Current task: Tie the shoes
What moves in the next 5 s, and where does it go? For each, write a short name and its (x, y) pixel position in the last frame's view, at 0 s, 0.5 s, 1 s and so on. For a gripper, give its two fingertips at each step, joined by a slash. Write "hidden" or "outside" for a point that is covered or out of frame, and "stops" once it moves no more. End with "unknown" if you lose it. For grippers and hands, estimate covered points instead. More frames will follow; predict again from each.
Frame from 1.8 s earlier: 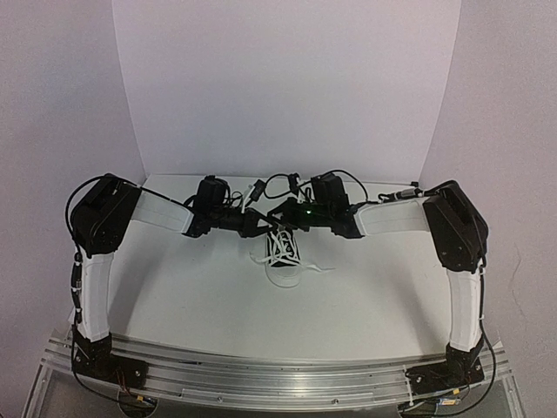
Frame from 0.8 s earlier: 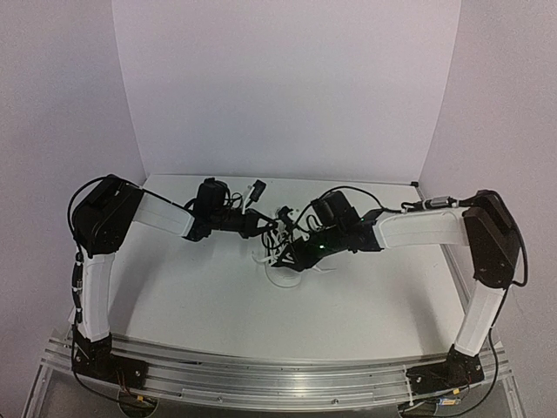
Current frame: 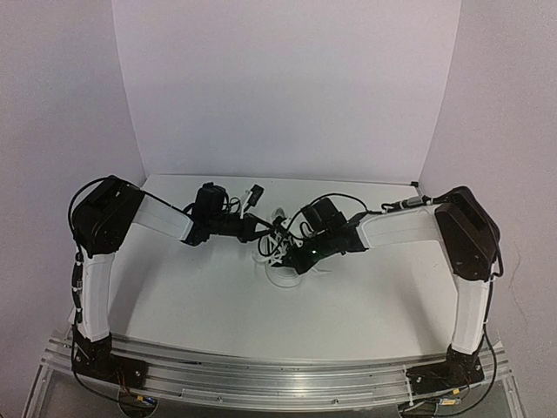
robot's left gripper: (273, 229)/(273, 229) (268, 241)/(268, 241) (260, 239)/(269, 241) (251, 229)/(255, 234) (281, 224)/(283, 229) (282, 234)/(282, 235) (280, 228)/(280, 229) (278, 235)/(278, 235) (278, 234)/(278, 235) (273, 216)/(274, 221) (270, 226)/(271, 231)
robot's right gripper: (284, 263)/(284, 263) (284, 243)/(284, 243) (290, 244)/(290, 244) (290, 243)/(290, 243) (289, 244)/(289, 244) (289, 248)/(289, 248) (283, 239)/(283, 239) (280, 239)/(280, 239) stops

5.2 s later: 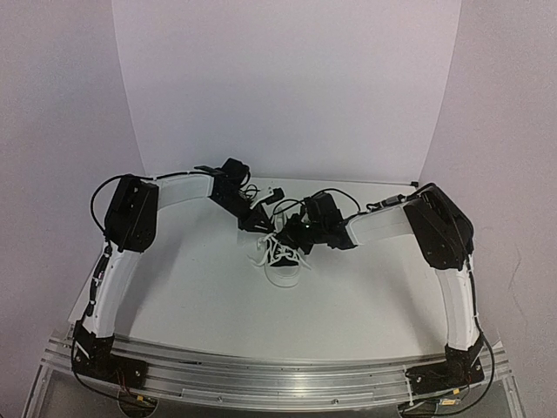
robot's left gripper: (271, 228)/(272, 232) (272, 231)/(273, 235) (272, 233)/(272, 235) (273, 231)/(274, 235) (275, 235)/(275, 235) (274, 232)/(274, 232) (275, 232)/(275, 232) (274, 239)/(274, 239) (274, 240)/(274, 240) (276, 245)/(276, 245) (275, 247)/(275, 247)
robot's right gripper: (278, 237)/(278, 237) (278, 237)/(278, 237) (278, 237)/(278, 237) (278, 240)/(278, 240) (278, 242)/(278, 242) (280, 240)/(280, 240) (277, 232)/(277, 232) (276, 236)/(276, 236) (278, 236)/(280, 238) (282, 232)/(285, 235) (283, 216)/(286, 218)

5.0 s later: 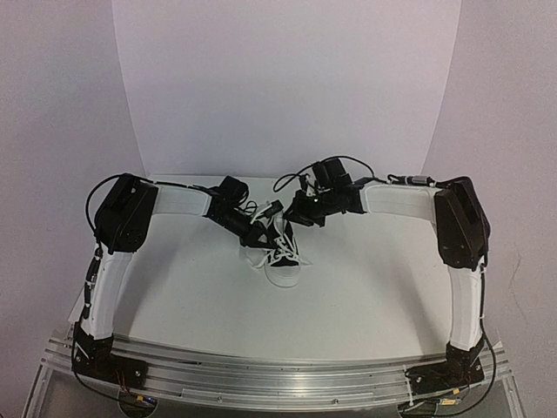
robot's left gripper: (275, 247)/(275, 247) (275, 247)/(275, 247) (276, 247)/(276, 247) (275, 247)/(275, 247) (274, 247)/(274, 247) (273, 247)/(273, 247) (273, 247)/(273, 247) (272, 246)/(273, 250) (270, 240)/(271, 246) (273, 234)/(274, 240) (268, 226)/(272, 232)
robot's right gripper: (284, 218)/(286, 219) (277, 236)/(283, 234) (271, 231)/(275, 228) (273, 235)/(276, 232) (273, 240)/(277, 236) (270, 240)/(275, 235) (273, 239)/(273, 239) (272, 234)/(272, 234) (281, 236)/(281, 236) (283, 236)/(283, 236) (283, 240)/(283, 240)

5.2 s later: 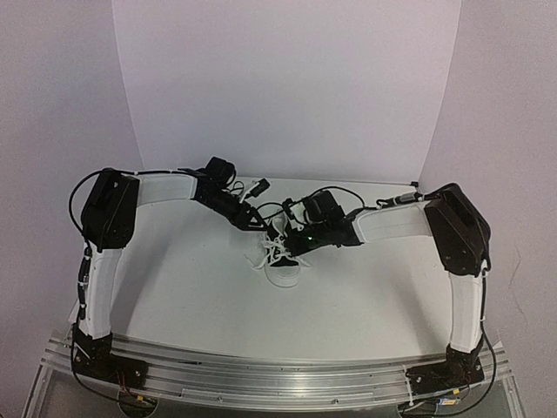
robot's left gripper: (260, 224)/(266, 228) (250, 226)/(258, 226) (260, 227)/(266, 228) (261, 228)/(267, 229) (264, 229)/(269, 231) (265, 232)/(269, 234) (269, 239)/(270, 239) (267, 238)/(267, 238) (264, 237)/(264, 237) (253, 237)/(254, 237) (251, 238)/(251, 238)
robot's right gripper: (285, 245)/(285, 245) (283, 252)/(284, 252) (279, 243)/(286, 241) (276, 233)/(288, 233) (269, 230)/(279, 231) (270, 238)/(281, 238) (275, 238)/(275, 238) (285, 229)/(285, 229) (306, 236)/(306, 236) (310, 237)/(310, 237) (315, 248)/(315, 248)

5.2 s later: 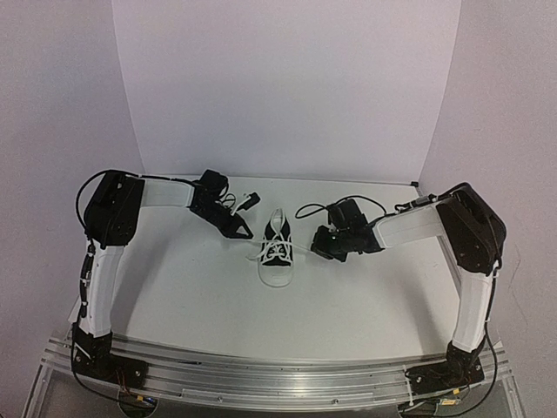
robot's left gripper: (250, 237)/(250, 237) (247, 239)/(247, 239) (247, 237)/(248, 238) (244, 219)/(247, 222) (269, 240)/(267, 248) (264, 246)/(263, 252) (266, 246)/(265, 249) (262, 251)/(262, 251) (255, 261)/(255, 262) stops
robot's right gripper: (314, 248)/(314, 248) (310, 255)/(310, 255) (306, 250)/(309, 251) (296, 233)/(307, 236) (283, 222)/(293, 226) (283, 220)/(293, 224) (283, 221)/(293, 226) (290, 230)/(300, 234) (297, 230)/(308, 236) (286, 224)/(296, 235) (289, 232)/(295, 239)

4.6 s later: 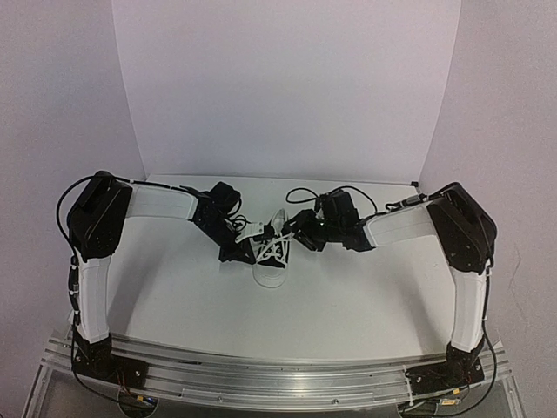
robot's left gripper: (254, 263)/(254, 263) (254, 263)/(254, 263) (254, 263)/(254, 263) (259, 253)/(258, 262) (252, 212)/(250, 228) (263, 230)/(260, 243) (264, 230)/(262, 238) (268, 230)/(266, 236) (263, 239)/(262, 239) (256, 245)/(256, 246) (256, 247)/(256, 247)
robot's right gripper: (286, 225)/(295, 235) (289, 232)/(294, 238) (290, 235)/(290, 235) (293, 239)/(293, 239) (292, 237)/(292, 237) (291, 234)/(291, 234) (290, 234)/(290, 234) (290, 234)/(290, 234) (295, 238)/(295, 238) (299, 245)/(299, 245) (300, 250)/(300, 250)

